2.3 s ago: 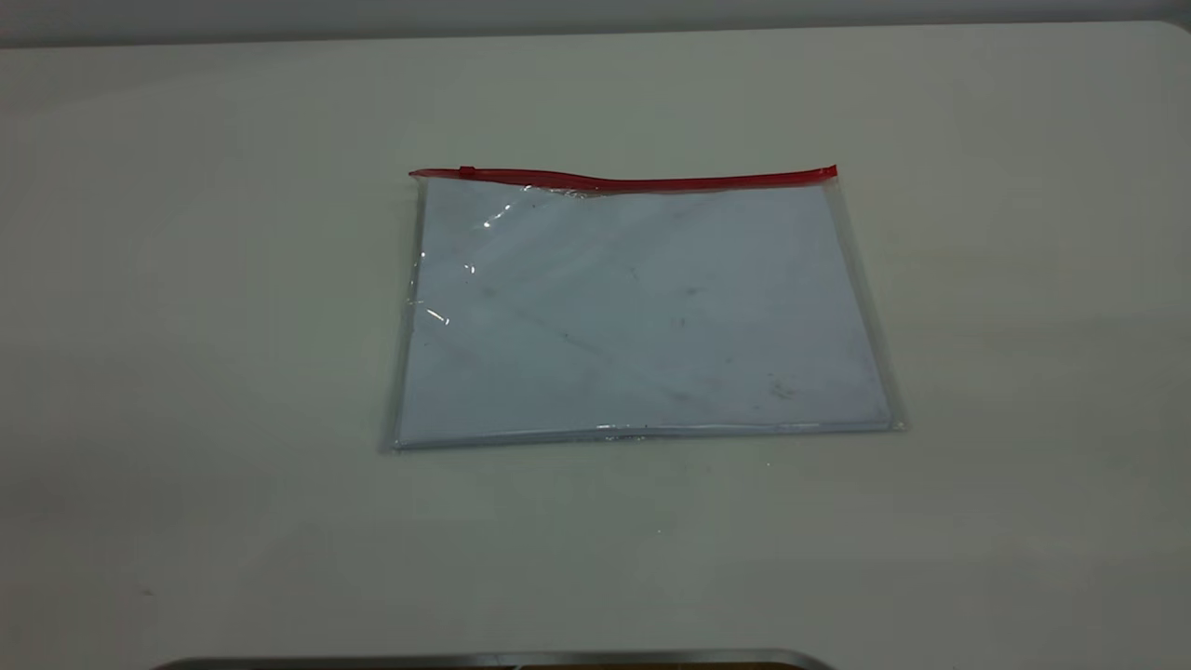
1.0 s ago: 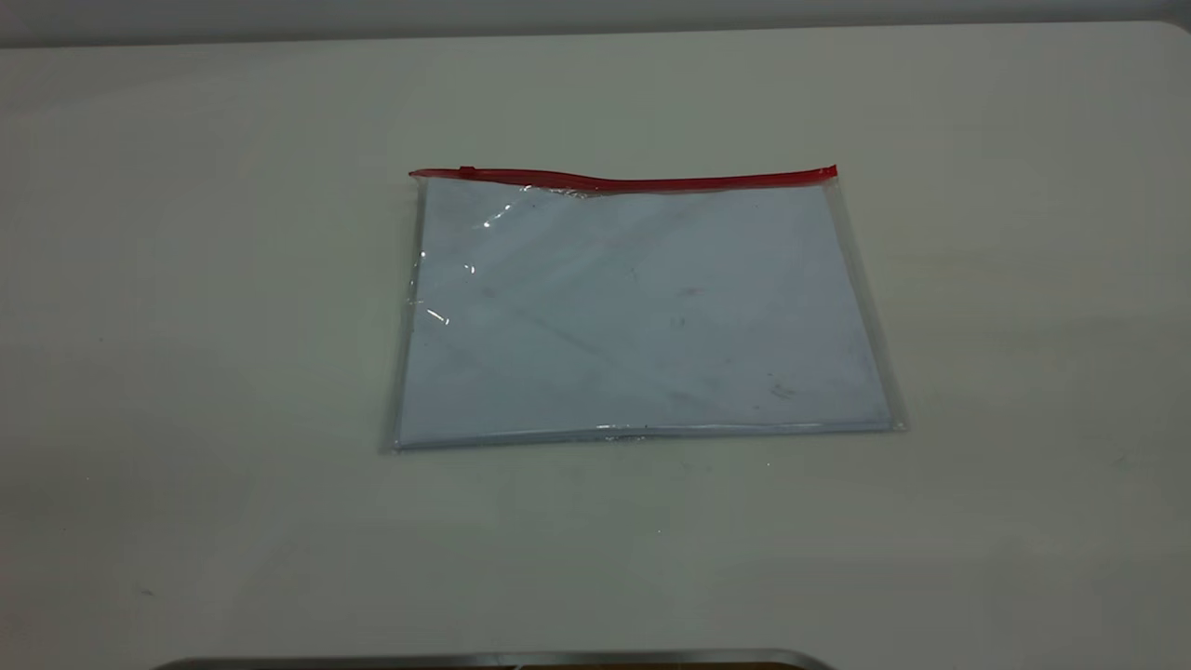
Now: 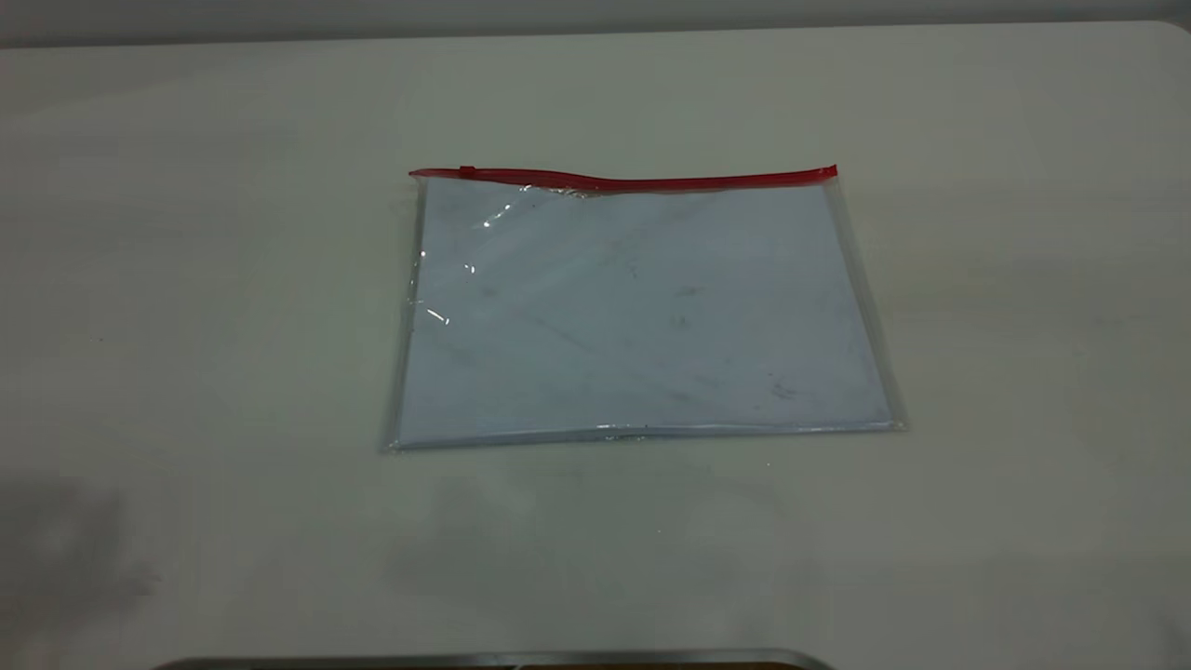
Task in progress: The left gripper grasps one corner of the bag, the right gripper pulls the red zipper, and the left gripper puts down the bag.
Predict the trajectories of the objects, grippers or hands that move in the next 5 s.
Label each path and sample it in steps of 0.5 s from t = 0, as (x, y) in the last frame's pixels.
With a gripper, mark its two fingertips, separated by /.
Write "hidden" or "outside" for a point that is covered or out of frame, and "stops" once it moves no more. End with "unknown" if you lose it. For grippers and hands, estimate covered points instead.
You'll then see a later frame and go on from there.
clear plastic bag with red zipper: (638, 307) (638, 307) (638, 307) (638, 307) (638, 307) (640, 306) (622, 315) (618, 333) (646, 353) (675, 369) (698, 376)
robot's left gripper: outside (11, 34)/(99, 11) (244, 107)/(310, 91) (366, 181)/(418, 164) (404, 224)/(451, 203) (440, 234)/(468, 220) (484, 186)/(485, 189) (498, 137)/(495, 142) (556, 143)/(553, 148) (596, 147)/(594, 152) (638, 148)/(635, 153)
robot's right gripper: outside outside outside outside outside outside (1168, 14)/outside (898, 17)/outside (706, 58)/(744, 37) (668, 103)/(701, 89) (671, 114)/(695, 105)

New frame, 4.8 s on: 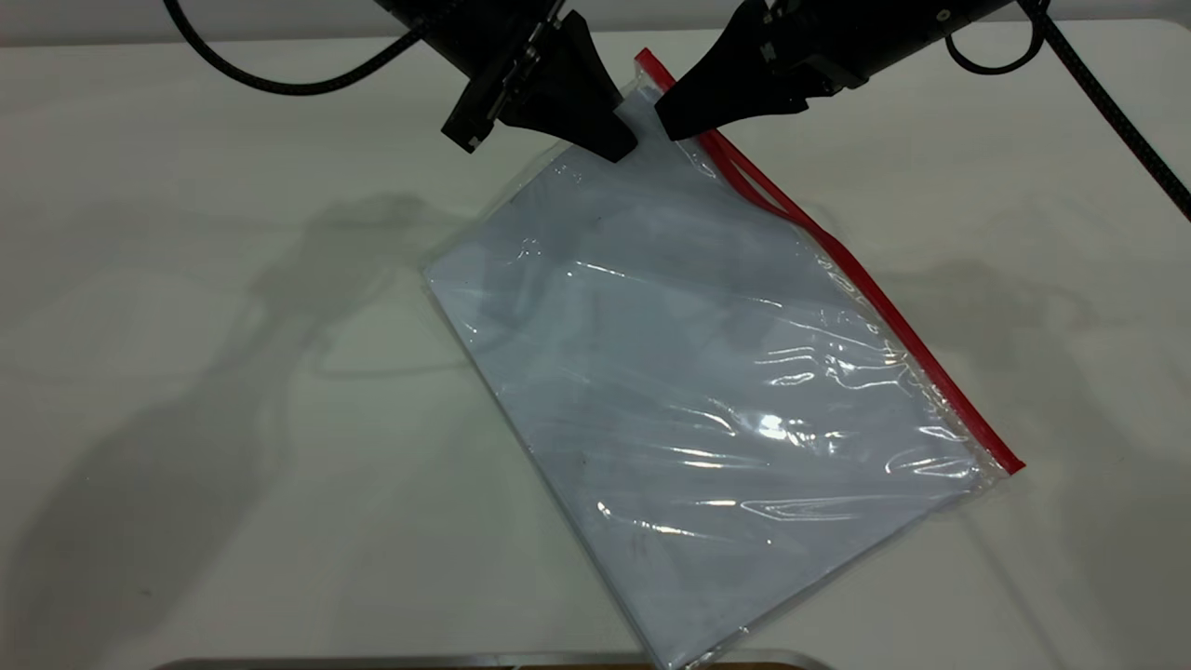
clear plastic bag with red zipper: (698, 376) (698, 376) (698, 376) (697, 374) (686, 358) (671, 333) (657, 318) (655, 320) (608, 317) (618, 337) (618, 337)
robot's left gripper: (632, 147)/(629, 152) (638, 147)/(635, 153) (638, 148)/(636, 153) (644, 142)/(642, 147) (633, 127)/(631, 133) (585, 103)/(583, 108) (540, 107)/(539, 111) (533, 111)/(532, 116) (514, 98)/(511, 117) (442, 14)/(465, 51) outside
robot's right gripper: (668, 120)/(699, 107) (681, 111)/(691, 107) (693, 118)/(695, 117) (721, 151)/(723, 150) (760, 176)/(763, 175) (811, 209)/(814, 207) (912, 286)/(915, 285) (965, 312)/(969, 310) (969, 319)/(997, 307) (920, 176)/(973, 154) outside

